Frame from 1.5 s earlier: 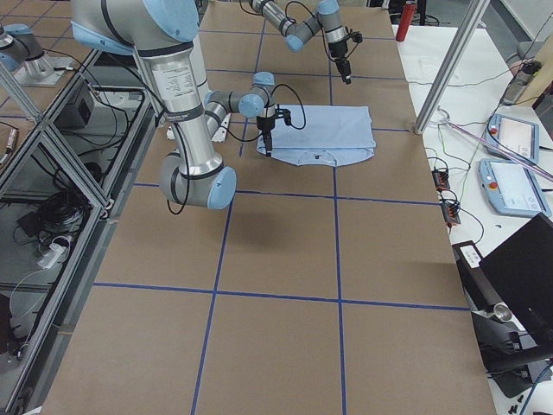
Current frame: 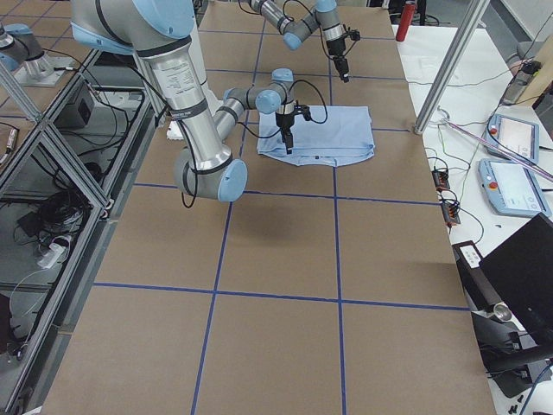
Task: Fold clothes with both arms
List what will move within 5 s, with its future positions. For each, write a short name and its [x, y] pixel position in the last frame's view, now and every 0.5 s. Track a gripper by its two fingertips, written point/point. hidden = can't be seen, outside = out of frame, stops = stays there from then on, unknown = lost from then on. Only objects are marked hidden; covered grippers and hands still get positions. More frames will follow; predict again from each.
robot's left gripper: [343, 81]/[346, 83] [343, 81]/[346, 83] [341, 80]/[344, 82] [340, 79]/[343, 81] [339, 78]/[341, 80] [339, 78]/[341, 80] [338, 78]/[341, 80] [338, 78]/[341, 80] [338, 78]/[341, 80] [339, 78]/[341, 80] [324, 80]/[327, 82]
robot's right gripper: [285, 144]/[289, 154] [290, 158]/[296, 169] [291, 162]/[297, 173] [290, 147]/[287, 160] [279, 139]/[269, 151] [273, 141]/[263, 150] [271, 143]/[262, 153] [270, 145]/[261, 154] [269, 148]/[263, 154] [266, 149]/[265, 150] [264, 145]/[264, 146]

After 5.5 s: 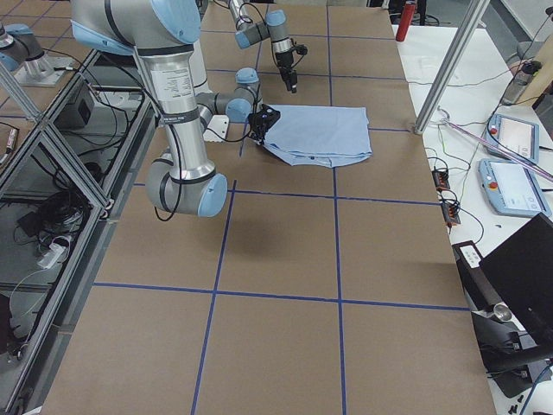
light blue shirt: [315, 135] [315, 135] [315, 135] [315, 135] [315, 135] [310, 134] [306, 133] [306, 132] [314, 132] [320, 133] [327, 134]
robot's left gripper: [290, 92]/[295, 94] [271, 101]/[275, 105] [262, 104]/[267, 108] [258, 105]/[263, 109] [257, 106]/[261, 109] [257, 107]/[257, 107] [251, 100]/[251, 100] [253, 88]/[253, 88] [285, 80]/[285, 80] [311, 86]/[312, 86] [335, 94]/[335, 94]
robot's right gripper: [263, 143]/[262, 144] [263, 143]/[262, 144] [263, 143]/[262, 143] [263, 142]/[262, 143] [263, 142]/[262, 143] [263, 142]/[262, 142] [258, 140]/[257, 141] [259, 131]/[258, 132] [290, 126]/[289, 127] [319, 136]/[318, 137] [341, 142]/[340, 143]

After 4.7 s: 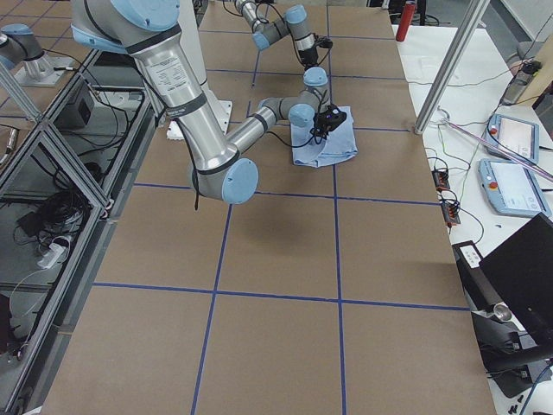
light blue shirt: [322, 133] [330, 134] [333, 136] [334, 137] [334, 139] [336, 141] [339, 142] stops
robot's left gripper: [319, 89]/[319, 89] [346, 97]/[347, 97] [346, 86]/[352, 89] [339, 75]/[345, 76] [338, 74]/[344, 75] [338, 72]/[344, 74] [336, 67]/[339, 69] [342, 33]/[339, 39] outside/[341, 1] outside outside
robot's right gripper: [326, 138]/[325, 139] [352, 142]/[349, 145] [362, 130]/[353, 143] [342, 133]/[336, 142] [352, 153]/[352, 153] [380, 166]/[380, 166] [385, 178]/[385, 178] [390, 214]/[390, 214] [345, 244]/[345, 247] [313, 250]/[316, 275] [316, 252]/[319, 279]

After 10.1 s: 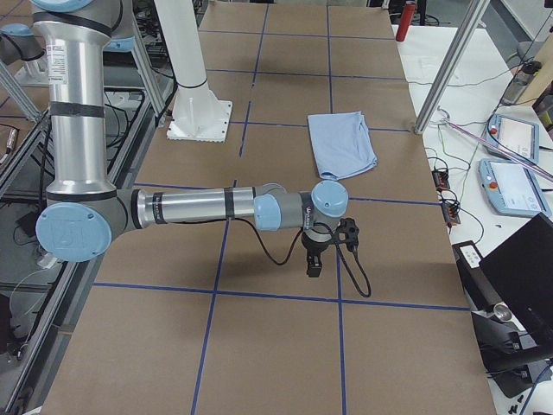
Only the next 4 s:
robot's right gripper: [308, 245]/[310, 272] [308, 245]/[310, 273] [309, 244]/[311, 271] [309, 243]/[312, 270] [307, 246]/[309, 274] [303, 253]/[303, 281] [302, 250]/[303, 279] [297, 255]/[298, 284] [295, 260]/[296, 289]

